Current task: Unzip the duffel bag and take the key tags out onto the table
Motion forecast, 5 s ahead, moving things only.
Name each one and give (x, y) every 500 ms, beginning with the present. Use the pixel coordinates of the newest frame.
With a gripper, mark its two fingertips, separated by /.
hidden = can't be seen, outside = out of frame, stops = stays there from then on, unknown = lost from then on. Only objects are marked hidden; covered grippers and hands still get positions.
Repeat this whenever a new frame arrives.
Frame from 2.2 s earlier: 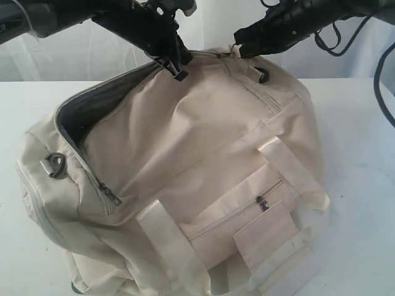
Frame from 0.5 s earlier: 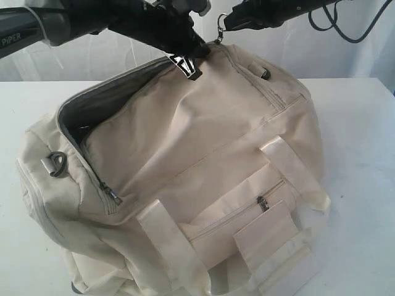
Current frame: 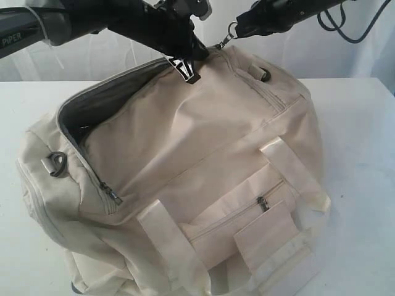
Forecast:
robot's left gripper: (204, 52)/(206, 56) (196, 52)/(199, 56) (190, 54)/(193, 58) (187, 55)/(190, 58) (189, 55)/(191, 58) (186, 55)/(189, 58) (188, 58)/(190, 61) (178, 54)/(193, 72) (155, 49)/(170, 64) (140, 76)/(156, 90) (142, 81)/(159, 100)
robot's right gripper: (239, 34)/(240, 34) (246, 44)/(246, 44) (248, 61)/(249, 60) (252, 69)/(253, 69) (258, 69)/(259, 68) (276, 94)/(276, 94) (314, 124)/(315, 124) (302, 132)/(331, 122) (325, 101)/(356, 91) (338, 135)/(369, 125) (341, 127)/(373, 116)

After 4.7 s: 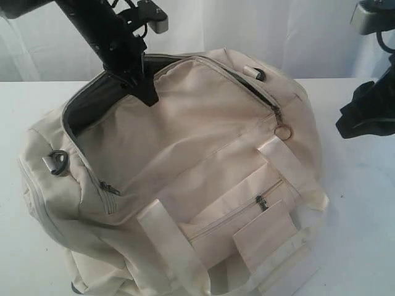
robot's left gripper: (143, 88)/(158, 103) (144, 84)/(162, 103) (156, 104)/(158, 106) (194, 74)/(197, 75) (261, 91)/(265, 90) (277, 174)/(282, 174) (268, 211)/(330, 223) (275, 193)/(340, 203) (272, 193)/(336, 204) (272, 191)/(333, 206) (271, 191)/(332, 206)
robot's right gripper: (339, 129)/(370, 119) (341, 126)/(372, 116) (341, 127)/(372, 116) (341, 127)/(372, 116) (337, 103)/(369, 93) (335, 46)/(369, 39) (338, 51)/(373, 42) (326, 88)/(359, 81) (366, 71)/outside (353, 96)/(356, 95) (330, 104)/(338, 105)

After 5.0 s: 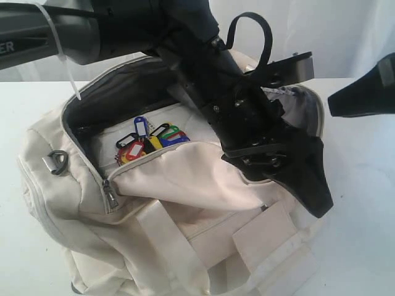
beige duffel bag: (173, 174) (176, 174) (180, 174) (183, 174) (183, 174) (184, 174) stops
robot's left gripper: (271, 191)/(332, 206) (271, 191)/(332, 206) (208, 130)/(253, 165) (158, 127)/(188, 169) (177, 167)/(179, 171) (201, 150)/(205, 154) (228, 220)/(233, 224) (184, 267)/(208, 295) (196, 241)/(238, 282) (188, 218)/(222, 259) (130, 108)/(147, 126)
robot's right gripper: (330, 104)/(338, 105) (311, 148)/(317, 147) (330, 175)/(331, 175) (335, 181)/(336, 181) (335, 180)/(336, 180) (335, 180)/(336, 180) (335, 180)/(337, 180) (335, 180)/(337, 180) (340, 178)/(344, 177) (345, 162)/(383, 158) outside

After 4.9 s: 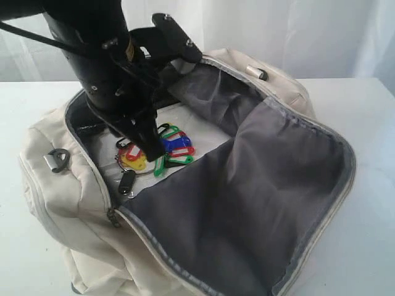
ring of colourful key tags: (153, 152) (153, 152) (144, 154) (141, 158) (142, 158) (152, 128) (152, 107) (152, 92) (100, 69) (57, 59) (20, 123)
robot's left gripper: (130, 120)/(144, 136) (137, 129)/(174, 160) (143, 138)/(177, 155) (140, 155)/(176, 158) (151, 159)/(173, 159) (151, 119)/(167, 120) (145, 94)/(156, 96) (132, 65)/(144, 68) (73, 36)/(87, 41) (24, 22)/(39, 28) outside

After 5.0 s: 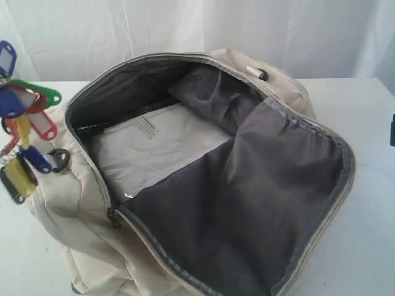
beige duffel bag: (186, 175) (186, 175) (186, 175) (193, 175) (199, 174) (197, 174) (195, 174) stops
ring of colourful key tags: (20, 123) (44, 264) (28, 245) (83, 240) (104, 237) (83, 244) (61, 252) (57, 260) (48, 271) stops
robot's left gripper: outside (5, 261)/(15, 269) outside/(8, 244) (74, 222)/(87, 225) (112, 205)/(124, 208) (71, 219)/(83, 223) (43, 229)/(56, 233) (48, 219)/(70, 226) (40, 198)/(85, 212) (3, 202)/(41, 218) outside

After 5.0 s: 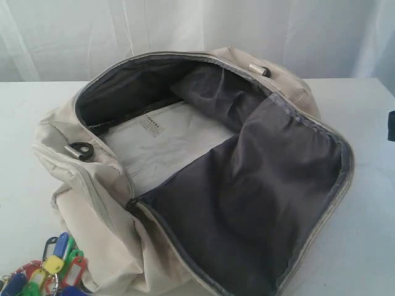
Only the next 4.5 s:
robot's right gripper: (393, 121)/(393, 121) (366, 120)/(366, 120) (369, 118)/(369, 118) (369, 117)/(369, 117) (369, 117)/(369, 117) (370, 116)/(370, 116) stops

